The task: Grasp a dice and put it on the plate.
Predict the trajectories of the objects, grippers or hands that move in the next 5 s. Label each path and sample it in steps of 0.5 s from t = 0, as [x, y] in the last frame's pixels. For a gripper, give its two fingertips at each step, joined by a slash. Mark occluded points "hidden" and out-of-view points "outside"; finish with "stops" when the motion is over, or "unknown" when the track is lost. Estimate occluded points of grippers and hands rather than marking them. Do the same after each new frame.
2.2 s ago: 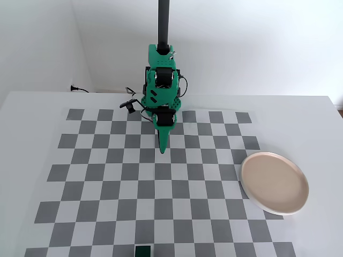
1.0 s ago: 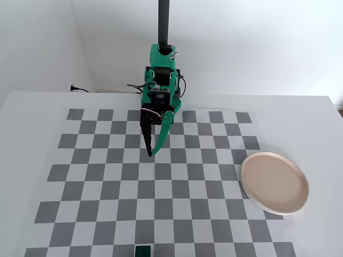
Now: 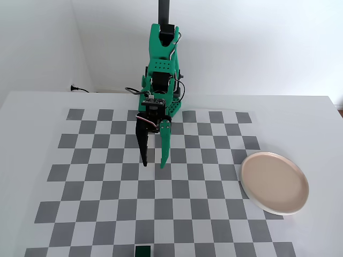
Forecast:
gripper: [146, 168]/[159, 170] [142, 187]/[158, 189] [145, 209]/[164, 211] [137, 228]/[158, 231] [132, 234]/[154, 239] [136, 243]/[159, 246] [137, 250]/[159, 254] [137, 254]/outside outside outside outside

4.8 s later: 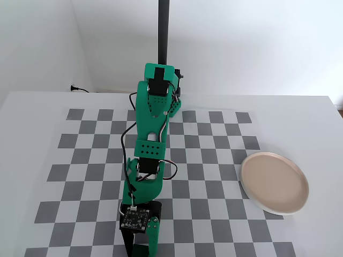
dark green cube: [140, 252] [137, 252] [136, 250] [150, 249] [188, 233] [232, 215] [261, 188] [275, 170] [275, 169] [283, 175] [282, 179]
gripper: outside outside [130, 256]/outside [140, 256]/outside [173, 252]/[187, 252] [226, 228]/[240, 224] [257, 199]/[268, 193] [269, 180]/[277, 173] [269, 175]/[276, 169] [281, 184]/[288, 177] [280, 187]/[290, 177]

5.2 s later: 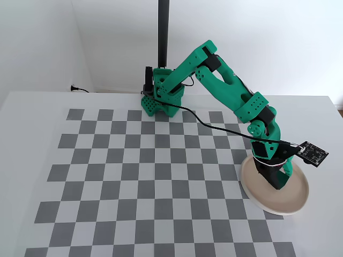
gripper: [278, 188]/[290, 177] [282, 181]/[295, 170] [275, 169]/[289, 161] [240, 161]/[240, 161] [211, 154]/[211, 154] [194, 151]/[194, 151] [182, 153]/[182, 153] [173, 157]/[173, 157] [167, 155]/[167, 155] [159, 156]/[159, 156] [159, 154]/[159, 154]

